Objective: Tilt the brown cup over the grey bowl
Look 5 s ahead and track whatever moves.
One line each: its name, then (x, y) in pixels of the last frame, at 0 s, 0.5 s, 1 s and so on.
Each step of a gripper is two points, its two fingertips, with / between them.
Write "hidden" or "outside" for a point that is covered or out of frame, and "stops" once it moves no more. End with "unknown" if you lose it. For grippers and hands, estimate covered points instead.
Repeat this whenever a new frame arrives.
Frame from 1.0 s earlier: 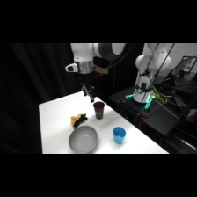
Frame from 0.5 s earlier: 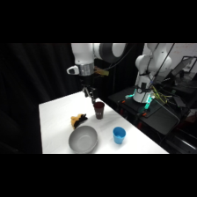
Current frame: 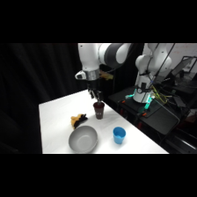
brown cup: (99, 110) (99, 110) (99, 110) (98, 110) (95, 110) (93, 110) (94, 119) (95, 128) (91, 125) (84, 118) (78, 111)
gripper: (93, 98)/(99, 104) (97, 102)/(102, 108) (100, 107)/(104, 113) (101, 113)/(101, 113) (97, 108)/(97, 109) (94, 103)/(94, 104) (99, 120)/(100, 120) (97, 125)/(98, 125) (96, 128)/(96, 128) (90, 125)/(91, 125) (81, 112)/(81, 112)

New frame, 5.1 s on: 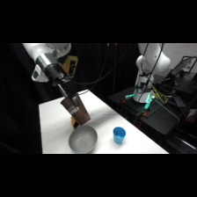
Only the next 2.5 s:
brown cup: (76, 109) (82, 106) (88, 104) (92, 106) (93, 107) (94, 109)
gripper: (80, 107)/(80, 107) (80, 102)/(80, 102) (91, 104)/(91, 104) (94, 107)/(94, 107) (96, 109)/(96, 109) (94, 106)/(97, 110)

